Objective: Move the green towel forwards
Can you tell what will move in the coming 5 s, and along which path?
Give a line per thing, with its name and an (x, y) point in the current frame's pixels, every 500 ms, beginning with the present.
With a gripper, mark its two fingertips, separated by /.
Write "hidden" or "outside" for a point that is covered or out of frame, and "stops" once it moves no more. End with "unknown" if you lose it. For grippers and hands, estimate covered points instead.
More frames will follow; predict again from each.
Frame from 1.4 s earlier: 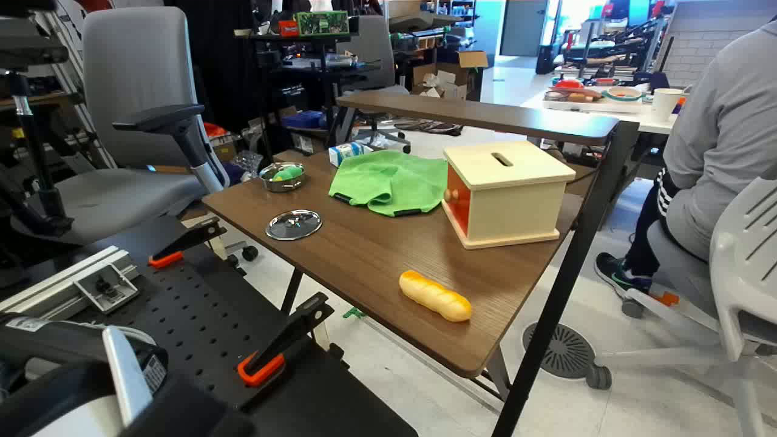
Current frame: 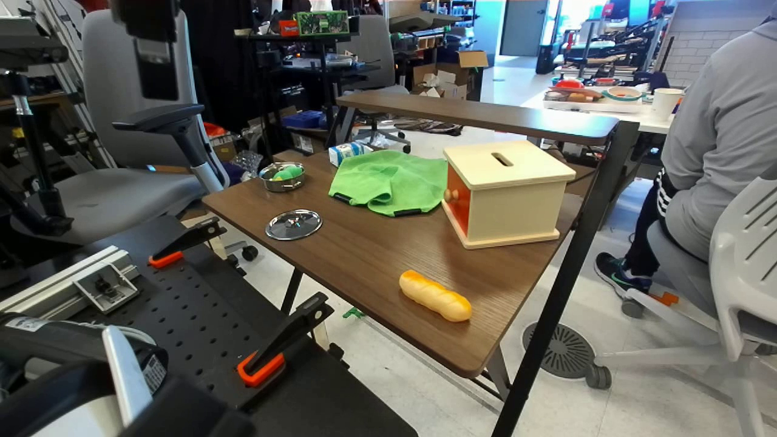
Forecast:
green towel: (390, 182) (390, 182) (390, 182) (390, 182) (390, 182) (390, 182) (388, 185) (384, 194) (375, 210) (378, 226) (381, 236)
gripper: (159, 98)/(162, 84) (263, 135)/(268, 120) (330, 139)/(331, 124) (371, 148)/(370, 134) (378, 164)/(377, 150) (385, 186)/(383, 172) (383, 190)/(381, 176) (380, 201)/(378, 186) (365, 229)/(364, 212) (374, 252)/(376, 231) (376, 263)/(378, 240)

